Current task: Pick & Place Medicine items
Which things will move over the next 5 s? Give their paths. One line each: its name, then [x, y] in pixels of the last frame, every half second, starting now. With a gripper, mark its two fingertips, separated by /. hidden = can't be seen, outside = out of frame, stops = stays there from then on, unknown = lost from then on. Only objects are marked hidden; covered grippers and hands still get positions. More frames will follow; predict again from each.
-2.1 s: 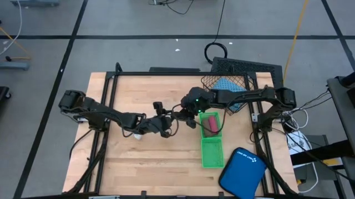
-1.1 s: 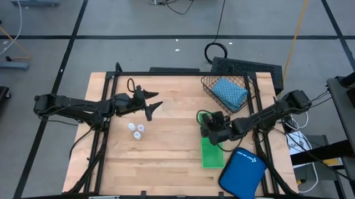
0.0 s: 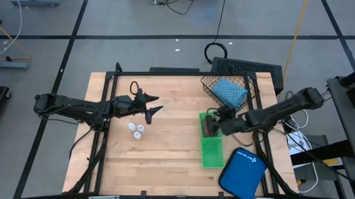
small white medicine bottle: [138, 135] [138, 135] [138, 135] [138, 135] [138, 135] [138, 135] [139, 135] [140, 134] [146, 136] [154, 137] [162, 138]
robot's left gripper: [160, 98]/[163, 106] [160, 98]/[163, 106] [161, 98]/[164, 105] [141, 112]/[147, 118] [126, 111]/[133, 116] [120, 132]/[128, 135] [131, 140]/[138, 143] [137, 136]/[144, 140] [142, 133]/[149, 137] [150, 134]/[154, 137] [161, 135]/[165, 139]
robot's right gripper: [208, 117]/[213, 112] [218, 107]/[221, 99] [224, 106]/[227, 97] [232, 105]/[234, 96] [233, 104]/[235, 95] [232, 104]/[235, 95] [228, 106]/[231, 97] [226, 107]/[229, 98] [226, 107]/[229, 98] [226, 107]/[229, 98] [228, 105]/[230, 96]

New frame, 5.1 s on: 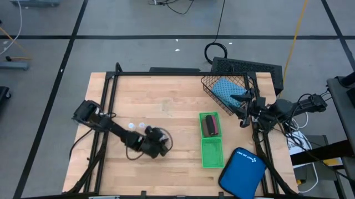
small white medicine bottle: [163, 139] [167, 136] [168, 135] [168, 135] [169, 133] [167, 131] [163, 130] [162, 129] [163, 129] [164, 128] [179, 130]
robot's left gripper: [166, 136]/[169, 139] [171, 132]/[174, 138] [168, 132]/[171, 139] [168, 131]/[171, 137] [172, 129]/[175, 136] [171, 130]/[174, 136] [164, 125]/[167, 131] [166, 121]/[169, 128] stops
robot's right gripper: [229, 104]/[230, 96] [228, 105]/[230, 96] [228, 105]/[230, 96] [211, 114]/[213, 106] [188, 126]/[188, 119] [175, 132]/[175, 124] [170, 134]/[170, 123] [167, 134]/[166, 124] [163, 136]/[162, 126] [163, 130]/[163, 125] [176, 133]/[176, 129]

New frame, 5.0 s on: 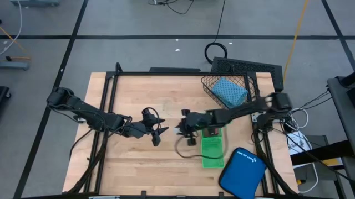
small white medicine bottle: [179, 130] [211, 142] [210, 146] [209, 147] stops
robot's left gripper: [166, 121]/[169, 128] [166, 118]/[169, 125] [165, 119]/[169, 125] [165, 119]/[169, 125] [166, 119]/[169, 126] [154, 118]/[159, 124] [131, 124]/[137, 127] [127, 124]/[134, 126] [126, 124]/[134, 126] [128, 125]/[132, 126] [138, 120]/[142, 122]
robot's right gripper: [176, 133]/[176, 129] [211, 143]/[209, 139] [211, 149]/[209, 144] [209, 149]/[207, 144] [209, 150]/[206, 141] [217, 142]/[214, 132] [216, 132]/[214, 123] stops

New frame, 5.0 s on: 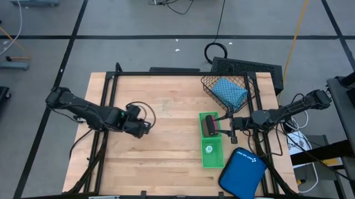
small white medicine bottle: hidden hidden hidden hidden hidden [172, 133] [172, 133] [173, 132] [173, 132] [174, 131] [192, 137]
robot's left gripper: [138, 120]/[142, 122] [167, 124]/[171, 128] [171, 129]/[174, 133] [173, 120]/[178, 128] [166, 113]/[172, 123] [161, 114]/[166, 123] stops
robot's right gripper: [214, 130]/[214, 121] [214, 130]/[214, 121] [214, 129]/[214, 121] [212, 122]/[212, 114] [190, 130]/[190, 122] [174, 137]/[173, 127] [172, 135]/[172, 125] [172, 134]/[172, 127] [173, 134]/[172, 128] [173, 133]/[173, 128] [197, 137]/[196, 133]

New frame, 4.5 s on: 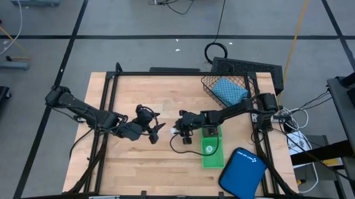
small white medicine bottle: [174, 131] [192, 137] [210, 143] [217, 146] stops
robot's left gripper: [161, 114]/[166, 123] [161, 114]/[166, 123] [161, 111]/[166, 120] [161, 111]/[167, 120] [161, 112]/[167, 120] [162, 112]/[167, 121] [162, 106]/[168, 114] [162, 103]/[168, 111] stops
robot's right gripper: [173, 133]/[173, 128] [197, 137]/[196, 133] [218, 143]/[217, 139] [217, 148]/[216, 144] [217, 149]/[215, 143] [226, 143]/[223, 136] [235, 136]/[231, 129] [236, 135]/[233, 128] [233, 137]/[230, 132] [240, 145]/[235, 140] [255, 143]/[247, 138]

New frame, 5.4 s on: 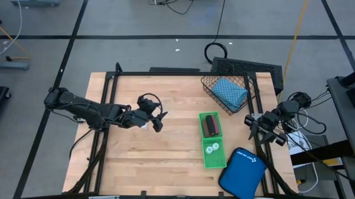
robot's left gripper: [162, 103]/[168, 112] [164, 106]/[169, 114] [164, 106]/[169, 114] [164, 106]/[169, 114] [164, 106]/[169, 114] [164, 106]/[170, 114] [169, 96]/[174, 104] [147, 108]/[154, 114] [138, 123]/[144, 127] [139, 133]/[144, 135] [141, 125]/[146, 130]
robot's right gripper: [258, 144]/[250, 140] [258, 145]/[250, 140] [258, 145]/[250, 140] [260, 144]/[252, 138] [258, 144]/[250, 139] [253, 145]/[245, 141] [235, 136]/[232, 130] [236, 130]/[233, 123] [234, 125]/[233, 117] stops

